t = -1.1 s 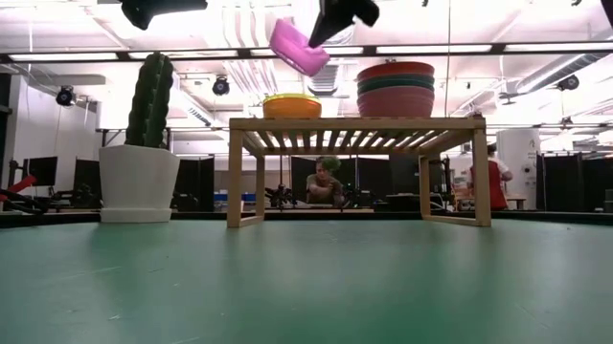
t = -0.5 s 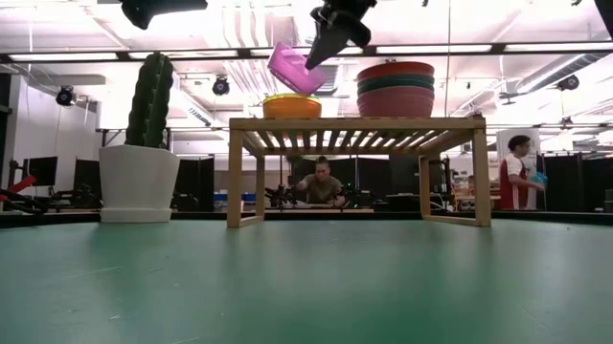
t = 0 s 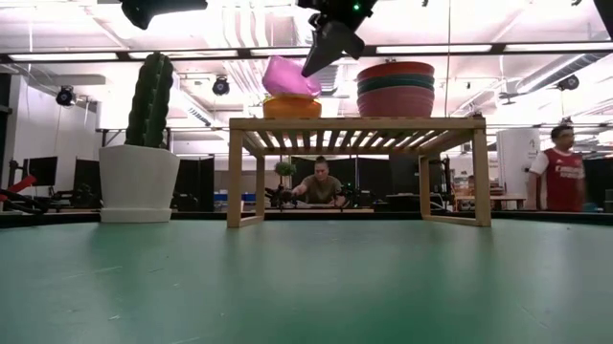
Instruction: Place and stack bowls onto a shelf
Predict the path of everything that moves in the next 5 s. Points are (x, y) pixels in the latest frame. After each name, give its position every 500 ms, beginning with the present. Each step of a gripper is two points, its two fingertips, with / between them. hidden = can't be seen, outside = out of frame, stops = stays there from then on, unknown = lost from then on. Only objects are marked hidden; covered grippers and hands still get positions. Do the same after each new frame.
translucent pink bowl: (291, 80) (292, 101) stops
robot's left gripper: (205, 3)/outside (205, 3)/outside (203, 12)/(202, 5) (191, 49)/(188, 45) (167, 43)/(163, 36) (141, 56)/(138, 48) (147, 75)/(144, 67) (149, 88)/(146, 81) (148, 96)/(144, 91) (149, 75)/(145, 69) (151, 78)/(146, 76)
robot's right gripper: (303, 77)/(303, 77) (306, 78)/(306, 75) (315, 68)/(314, 68) (376, 56)/(376, 56) (448, 39)/(448, 39) (482, 23)/(482, 23) (496, 11)/(496, 11) (485, 93)/(485, 93) (475, 109)/(475, 109) stops

